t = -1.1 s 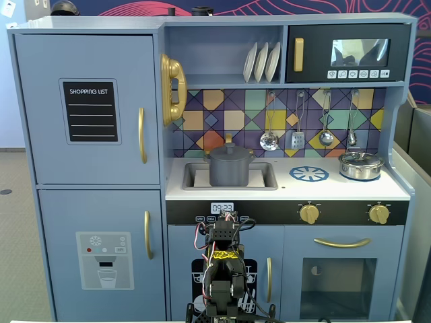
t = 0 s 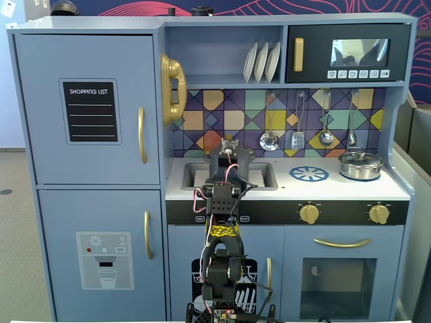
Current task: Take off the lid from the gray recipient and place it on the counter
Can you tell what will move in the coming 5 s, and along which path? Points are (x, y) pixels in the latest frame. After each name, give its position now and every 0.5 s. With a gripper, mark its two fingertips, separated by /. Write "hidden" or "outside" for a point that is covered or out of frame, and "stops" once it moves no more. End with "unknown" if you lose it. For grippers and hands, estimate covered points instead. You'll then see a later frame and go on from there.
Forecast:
gray pot lid: (230, 152) (230, 152) (230, 152) (230, 152) (230, 152) (229, 147) (260, 147) (292, 162) (302, 178) (302, 182) (302, 182)
black robot gripper: (226, 168)/(233, 168) (226, 160)/(237, 160) (225, 151)/(241, 151) (224, 148)/(241, 148) (224, 147)/(236, 147) (225, 143)/(232, 143) (256, 141)/(263, 143) (287, 156)/(294, 158) (298, 171)/(307, 174) (293, 169)/(307, 172) (272, 167)/(287, 170)

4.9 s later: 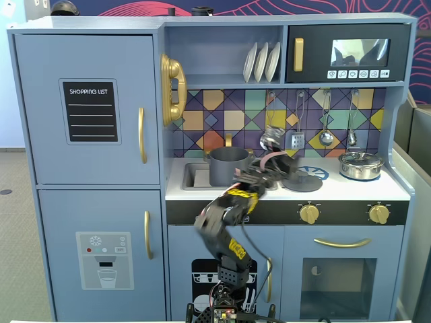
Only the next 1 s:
black robot gripper: (283, 158)/(298, 162) (228, 201)/(244, 202) (225, 242)/(230, 242)

